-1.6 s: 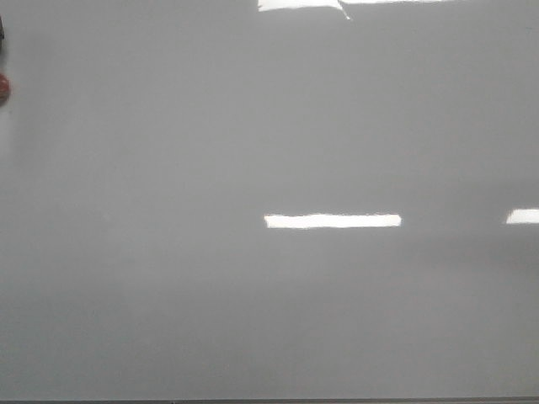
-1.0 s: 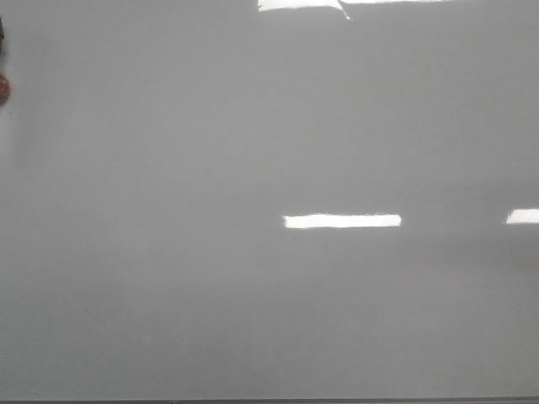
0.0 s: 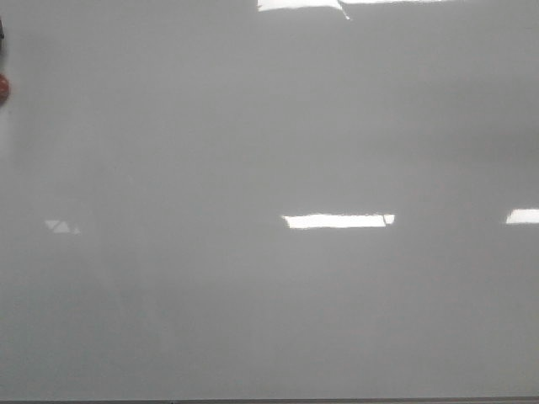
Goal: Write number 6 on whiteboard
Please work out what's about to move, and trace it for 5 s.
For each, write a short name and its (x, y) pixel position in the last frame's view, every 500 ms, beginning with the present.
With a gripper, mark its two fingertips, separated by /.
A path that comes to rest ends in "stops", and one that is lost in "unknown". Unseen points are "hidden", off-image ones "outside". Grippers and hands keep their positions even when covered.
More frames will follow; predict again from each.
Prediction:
whiteboard marker with red magnet: (2, 82) (2, 82) (2, 82) (2, 82) (2, 82) (2, 82) (2, 82) (2, 82) (2, 81) (3, 38) (71, 48)
left gripper: outside outside outside outside outside outside outside (18, 72)/(9, 119) (15, 80)/(1, 123) outside (67, 173)/(91, 148)

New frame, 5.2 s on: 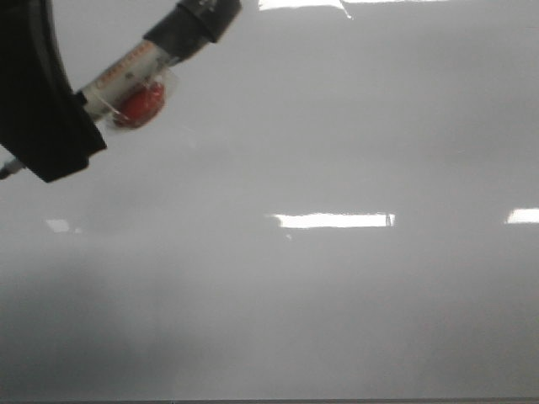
whiteboard marker with red magnet: (131, 80) (199, 92) (209, 84) (213, 81) (215, 83) (312, 50) (424, 23) (459, 9) (396, 12) (371, 30) (357, 62)
left gripper: (67, 173)/(91, 148) (121, 198)/(149, 175) (134, 190)/(161, 167) (140, 186)/(166, 162) (141, 189)/(168, 164) (53, 83)/(79, 56) outside outside outside outside outside
right gripper: outside outside (405, 67)/(368, 41) (304, 81)/(266, 56) (289, 82)/(251, 58) (400, 35)/(366, 18) outside outside (432, 21)/(424, 4) (399, 43)/(390, 21) (394, 74)/(381, 52)

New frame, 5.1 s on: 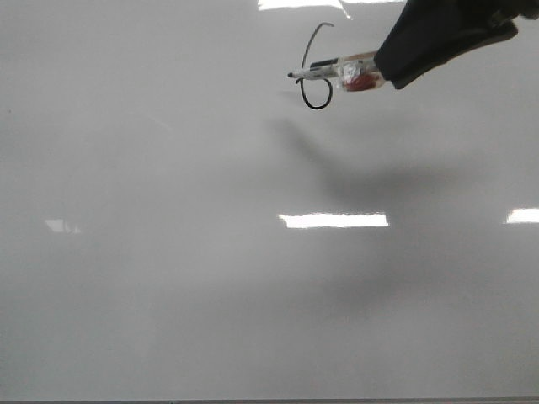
whiteboard marker with red magnet: (354, 69) (356, 58) (358, 50) (356, 49) (354, 55) hidden hidden hidden hidden hidden hidden
left gripper: outside outside (217, 90)/(242, 52) (298, 134)/(334, 93) (292, 120)/(324, 84) outside outside outside outside outside outside
right gripper: (392, 82)/(379, 59) (461, 71)/(430, 43) (500, 65)/(458, 33) (499, 64)/(457, 32) (502, 69)/(460, 37) outside outside outside outside outside outside

